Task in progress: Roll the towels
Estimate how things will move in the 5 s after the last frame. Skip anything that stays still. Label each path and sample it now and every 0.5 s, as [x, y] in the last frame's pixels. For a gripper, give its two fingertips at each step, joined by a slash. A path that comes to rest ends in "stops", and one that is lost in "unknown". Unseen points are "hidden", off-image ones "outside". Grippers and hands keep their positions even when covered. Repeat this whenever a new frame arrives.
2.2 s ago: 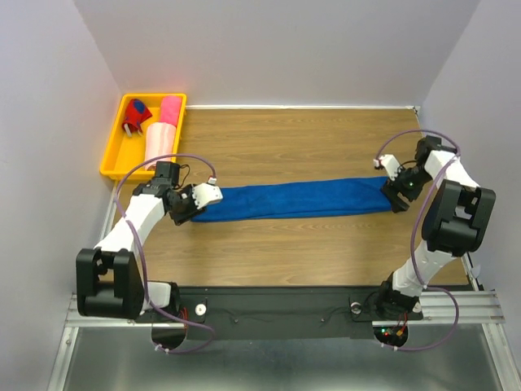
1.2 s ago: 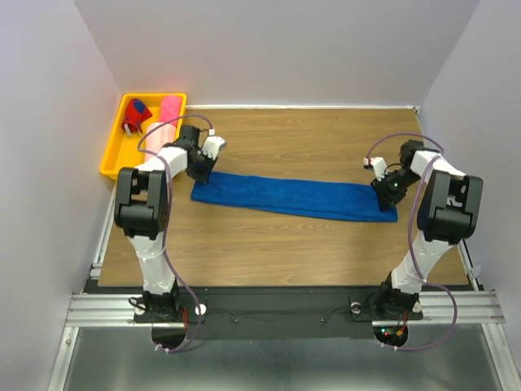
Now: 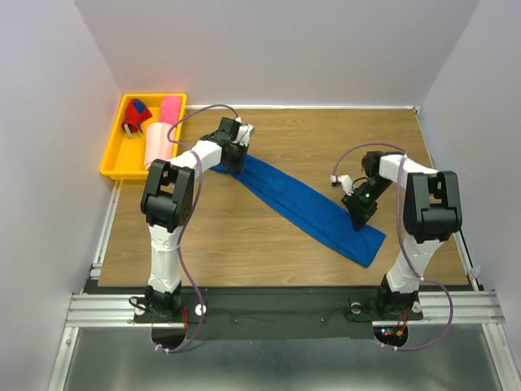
blue towel: [301, 207] [272, 202] [266, 201] [266, 201] [266, 202] [265, 199] [263, 192] [259, 185] [256, 181] stops
robot's left gripper: [239, 169]/[241, 170] [221, 151]/[225, 153] [247, 175]/[254, 186] [302, 261]/[303, 274] [311, 269]/[312, 280] [316, 271]/[316, 271] [305, 229]/[305, 229] [274, 200]/[274, 200] [262, 184]/[262, 184] [260, 177]/[260, 177] [256, 173]/[256, 173]
robot's right gripper: [354, 229]/[356, 227] [305, 248]/[306, 245] [303, 227]/[306, 222] [338, 181]/[345, 181] [340, 182]/[346, 182] [343, 183]/[351, 183] [344, 185]/[351, 185] [344, 186]/[351, 185] [345, 187]/[351, 186] [344, 189]/[350, 189] [344, 191]/[350, 192]

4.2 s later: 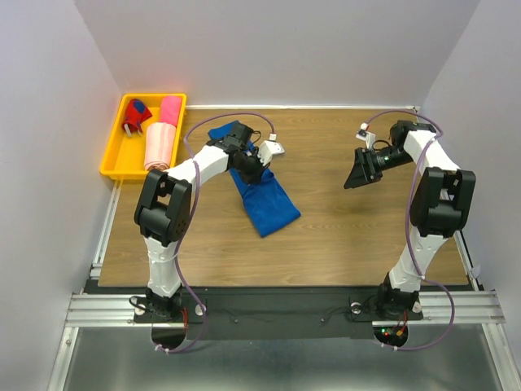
blue towel: [256, 180] [255, 178] [254, 177] [254, 176] [254, 176] [254, 176] [255, 179] [262, 191] [264, 195] stops
robot's left gripper: [261, 182]/[261, 182] [258, 177]/[258, 177] [256, 172]/[256, 172] [253, 168]/[254, 170] [240, 154]/[246, 160] [226, 149]/[233, 152] [227, 147]/[233, 149] [238, 160]/[243, 162] [230, 143]/[248, 156] [240, 205]/[246, 230] [258, 239]/[258, 258]
robot's right gripper: [345, 187]/[351, 187] [344, 190]/[350, 191] [343, 192]/[350, 193] [343, 194]/[349, 195] [336, 201]/[342, 203] [297, 204]/[303, 203] [294, 217]/[294, 217] [291, 247]/[291, 247] [290, 225]/[295, 222] [276, 202]/[278, 202] [271, 217]/[272, 217]

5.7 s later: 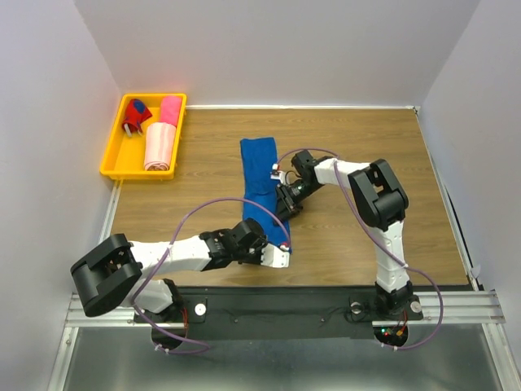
blue towel: [265, 196] [268, 205] [267, 198] [264, 192] [262, 186] [260, 184] [259, 182] [258, 180] [257, 180] [259, 184] [262, 193]
robot's left gripper: [259, 249]/[259, 249] [268, 254]/[268, 254] [265, 226]/[265, 226] [259, 207]/[259, 207] [255, 200]/[255, 201] [253, 197]/[253, 197] [250, 195]/[250, 195] [246, 193]/[247, 196] [228, 162]/[237, 179] [221, 180]/[235, 198] [225, 205]/[234, 227]
robot's right gripper: [274, 225]/[275, 226] [271, 205]/[273, 204] [279, 189]/[282, 189] [291, 174]/[295, 174] [291, 179]/[294, 179] [291, 180]/[294, 180] [291, 182]/[294, 182] [291, 182]/[294, 182] [268, 195]/[270, 194] [238, 210]/[242, 212] [250, 228]/[253, 231]

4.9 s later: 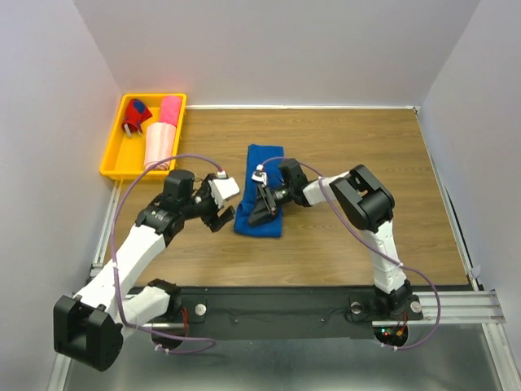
blue towel: [261, 192] [265, 196] [265, 196] [267, 198] [270, 201] [270, 198] [270, 198] [270, 198] [270, 208] stops
robot's left gripper: [223, 196]/[233, 217] [239, 225]/[240, 249] [249, 227]/[247, 246] [257, 230]/[256, 235] [267, 239]/[267, 241] [267, 237]/[267, 238] [267, 236]/[267, 237] [266, 236]/[266, 236] [261, 227]/[262, 230] [228, 204]/[231, 211] [249, 227]/[249, 253]
robot's right gripper: [247, 224]/[250, 227] [249, 215]/[252, 219] [282, 181]/[285, 183] [302, 178]/[310, 178] [314, 188]/[325, 180] [315, 205]/[324, 192] [281, 238]/[285, 223] [273, 246]/[275, 232] [269, 245]/[269, 245] [272, 246]/[272, 246] [266, 246]/[266, 246]

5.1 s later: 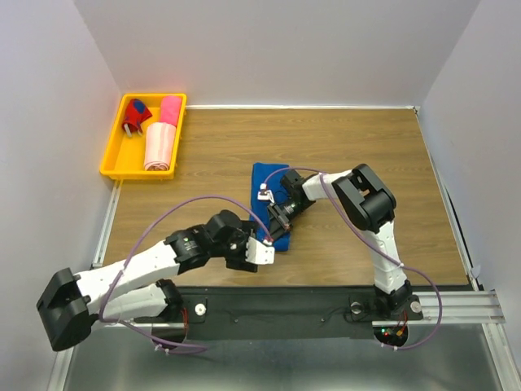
robot's left gripper: [253, 230]/[251, 256] [262, 233]/[259, 250] [265, 249]/[264, 253] [266, 245]/[265, 248] [265, 242]/[265, 243] [261, 242]/[261, 243] [256, 237]/[256, 238] [216, 189]/[219, 196] [228, 213]/[230, 236] [257, 229]/[253, 252] [256, 242]/[255, 245]
robot's right gripper: [266, 246]/[266, 246] [266, 245]/[266, 245] [267, 232]/[270, 234] [300, 171]/[307, 165] [295, 228]/[298, 214] [275, 250]/[275, 233] [269, 242]/[269, 241] [267, 242]/[267, 241] [265, 249]/[266, 248] [268, 248]/[268, 249] [270, 246]/[270, 246]

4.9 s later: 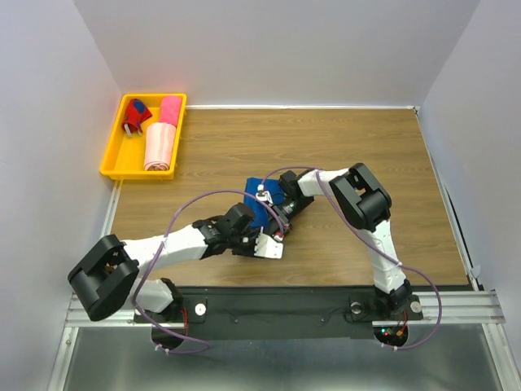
blue towel: [261, 213] [263, 213] [264, 212] [263, 211] [262, 211] [261, 214] [260, 217] [256, 219] [256, 221] [256, 221] [257, 225]
robot's left gripper: [256, 238]/[254, 248] [260, 241]/[260, 244] [260, 235]/[260, 237] [260, 233]/[260, 234] [259, 231]/[259, 232] [253, 227]/[253, 231] [235, 212]/[236, 218] [219, 191]/[225, 212] [251, 229]/[250, 251] [253, 236]/[253, 240] [253, 245]/[253, 245]
robot's right gripper: [269, 247]/[269, 248] [282, 216]/[287, 215] [303, 190]/[310, 183] [278, 229]/[283, 212] [270, 235]/[270, 226] [266, 233]/[266, 233] [269, 238]/[269, 238] [265, 240]/[265, 240] [265, 239]/[265, 239] [265, 239]/[265, 239] [274, 219]/[276, 220]

